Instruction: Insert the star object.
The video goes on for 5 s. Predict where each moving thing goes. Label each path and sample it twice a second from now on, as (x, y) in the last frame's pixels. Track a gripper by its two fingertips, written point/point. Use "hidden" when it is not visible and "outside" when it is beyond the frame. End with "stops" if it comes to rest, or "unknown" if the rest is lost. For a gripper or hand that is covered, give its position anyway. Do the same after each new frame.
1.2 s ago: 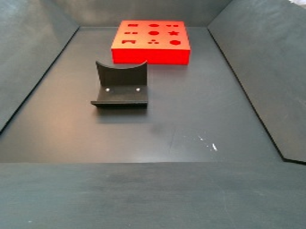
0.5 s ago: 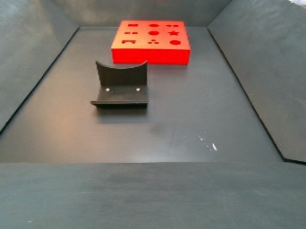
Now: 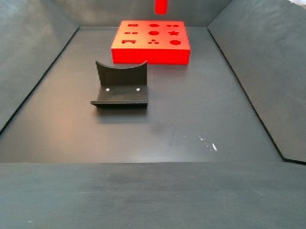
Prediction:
red star peg: (161, 4) (165, 9) (169, 13) (172, 16) (173, 18) (174, 17) (174, 17) (175, 18) (174, 19) (174, 22) (173, 26)
robot gripper: outside outside (164, 7)/(178, 8) (164, 8)/(179, 10) (166, 10)/(180, 12) (168, 9)/(181, 10) (168, 10)/(182, 12) (168, 11)/(182, 13) (168, 13)/(181, 15) (167, 18)/(180, 20) (167, 23)/(180, 25)

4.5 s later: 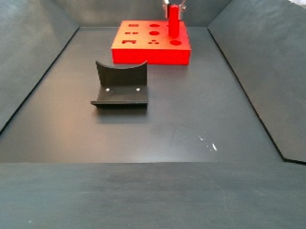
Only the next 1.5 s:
red star peg: (174, 22) (173, 26) (173, 29) (174, 30)
robot gripper: (167, 18)/(180, 20) (167, 23)/(180, 25) (167, 27)/(180, 29) (167, 28)/(180, 30)

